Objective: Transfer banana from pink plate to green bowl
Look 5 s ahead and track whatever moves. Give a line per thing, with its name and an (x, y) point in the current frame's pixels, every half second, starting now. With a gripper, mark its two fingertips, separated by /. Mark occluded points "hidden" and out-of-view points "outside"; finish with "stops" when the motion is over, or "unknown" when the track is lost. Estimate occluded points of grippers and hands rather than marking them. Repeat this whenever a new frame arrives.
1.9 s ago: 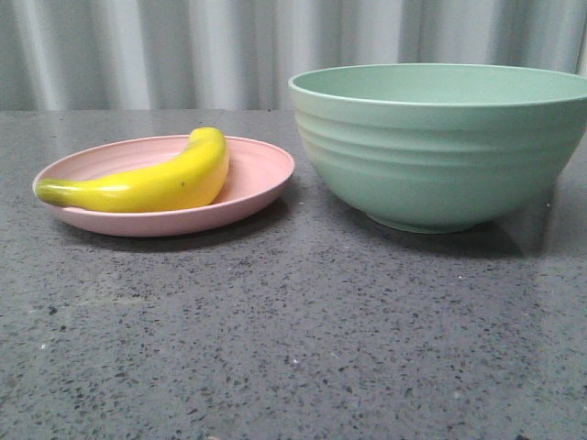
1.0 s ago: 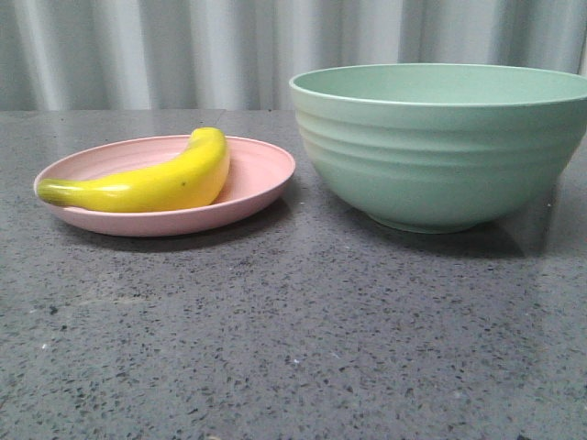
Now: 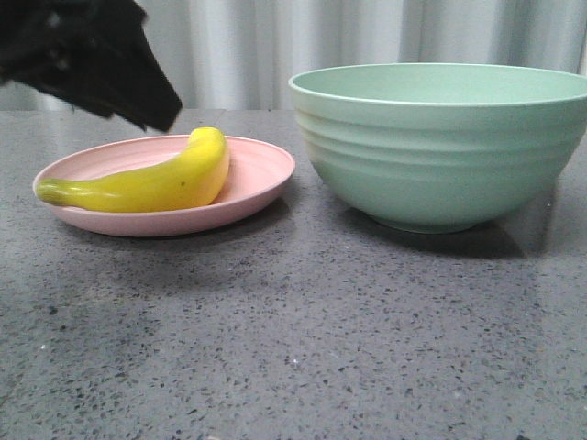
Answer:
yellow banana: (152, 181) (153, 181) (154, 175) (168, 137) (243, 49) (347, 62) (352, 69) (391, 64) (446, 49) (454, 102) (442, 110)
left black gripper: (170, 127)/(144, 126) (193, 201)/(168, 176) (195, 195)/(172, 170) (212, 150)/(186, 126) (300, 58)/(265, 36) (416, 74)/(373, 49) (418, 66)/(365, 43) (413, 47)/(334, 27) outside outside outside
right black gripper: outside outside outside outside outside (500, 21)/(441, 7) (473, 41)/(424, 24) (476, 29)/(426, 15) outside (515, 17)/(441, 10) (515, 12)/(442, 0)

